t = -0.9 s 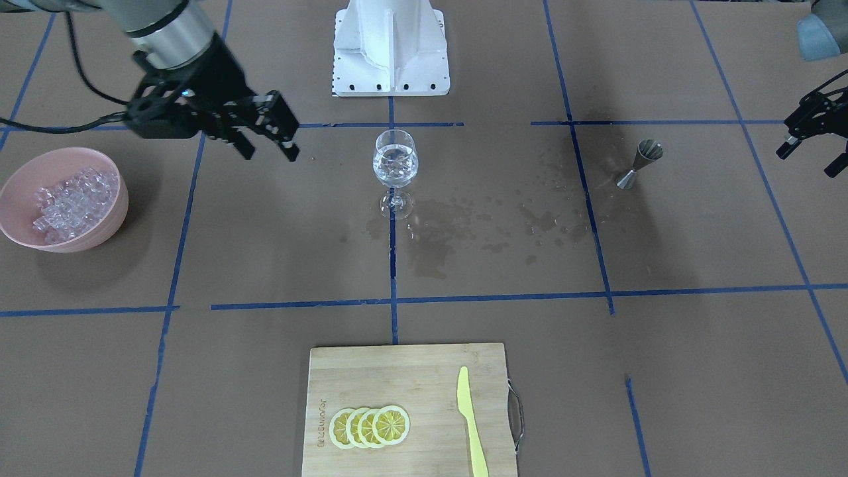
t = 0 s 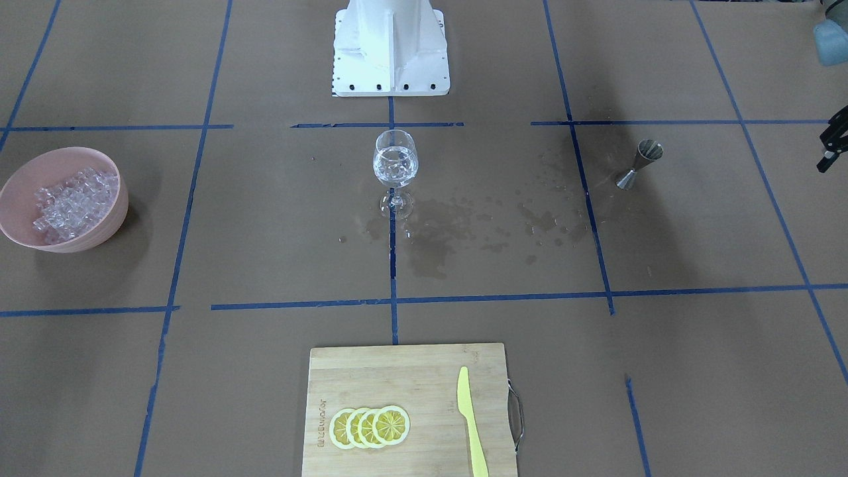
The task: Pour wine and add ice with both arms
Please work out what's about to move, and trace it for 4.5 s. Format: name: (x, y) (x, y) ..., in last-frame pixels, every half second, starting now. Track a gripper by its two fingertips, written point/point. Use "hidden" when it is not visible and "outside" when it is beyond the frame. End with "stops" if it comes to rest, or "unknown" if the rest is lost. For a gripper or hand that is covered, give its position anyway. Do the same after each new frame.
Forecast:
robot's left gripper: outside/(822, 171) outside outside outside outside outside outside outside outside outside

